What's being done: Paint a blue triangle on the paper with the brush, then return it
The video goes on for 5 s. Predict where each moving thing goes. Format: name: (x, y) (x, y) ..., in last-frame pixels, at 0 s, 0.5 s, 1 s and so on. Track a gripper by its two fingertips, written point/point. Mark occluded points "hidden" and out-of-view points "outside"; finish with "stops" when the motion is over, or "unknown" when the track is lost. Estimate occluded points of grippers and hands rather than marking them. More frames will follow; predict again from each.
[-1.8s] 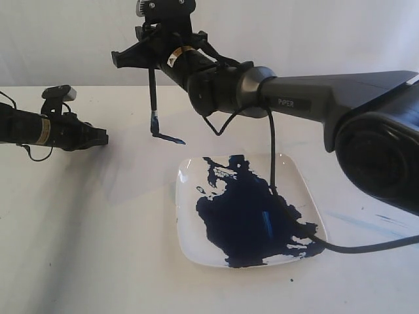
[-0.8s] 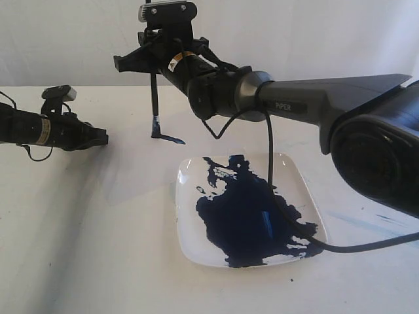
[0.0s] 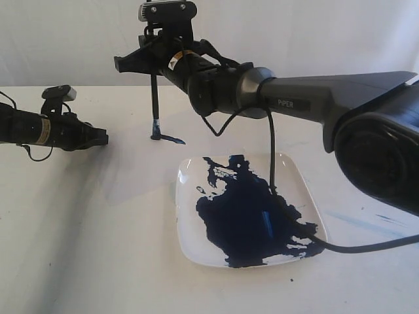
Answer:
black paintbrush: (153, 69) (153, 69) (153, 69) (151, 70) (146, 71) (143, 75) (147, 68) (156, 56) (160, 52) (157, 60) (154, 68)
robot's right gripper: (141, 40)/(146, 39) (142, 44)/(147, 43) (142, 43)/(146, 42) (141, 45)/(146, 44) (135, 46)/(141, 45) (127, 53)/(133, 52) (126, 51)/(131, 51) (119, 35)/(124, 34) outside outside (131, 41)/(135, 40)

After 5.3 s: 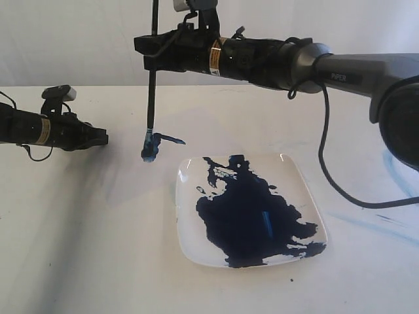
black paintbrush: (153, 73) (161, 71) (170, 69) (178, 67) (186, 63) (181, 54) (199, 51) (252, 68) (305, 86) (327, 111) (323, 143)
robot's left gripper: (124, 128)/(126, 128) (124, 128)/(126, 128) (124, 128)/(126, 128) (124, 128)/(126, 128) (124, 128)/(126, 128) (124, 128)/(126, 128) (117, 114)/(118, 114) (85, 62)/(86, 61) (14, 48)/(16, 48) (1, 38)/(3, 38) (2, 38)/(4, 38)
robot's right gripper: (134, 41)/(137, 40) (134, 47)/(138, 46) (145, 46)/(148, 45) (162, 41)/(165, 40) (171, 38)/(174, 37) (162, 14)/(166, 12) outside outside (327, 35)/(331, 38) (352, 74)/(355, 79) (346, 122)/(348, 127)

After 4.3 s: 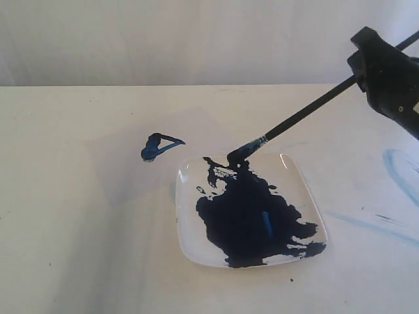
black paintbrush: (329, 96) (325, 134) (320, 157) (320, 161) (318, 169) (308, 177) (293, 184) stops
robot's left gripper: outside/(1, 38) (2, 38)/(4, 38) (2, 38)/(4, 38) (2, 38)/(4, 38) (3, 38)/(5, 38) (4, 39)/(5, 39) (4, 39)/(6, 39) (3, 39)/(5, 39) (3, 39)/(5, 38) (4, 39)/(6, 39) outside
robot's right gripper: (353, 57)/(356, 62) (348, 107)/(351, 112) (344, 133)/(346, 138) (345, 138)/(347, 143) (346, 144)/(349, 148) (341, 155)/(347, 166) (341, 148)/(349, 161) (372, 91)/(372, 91) outside outside outside

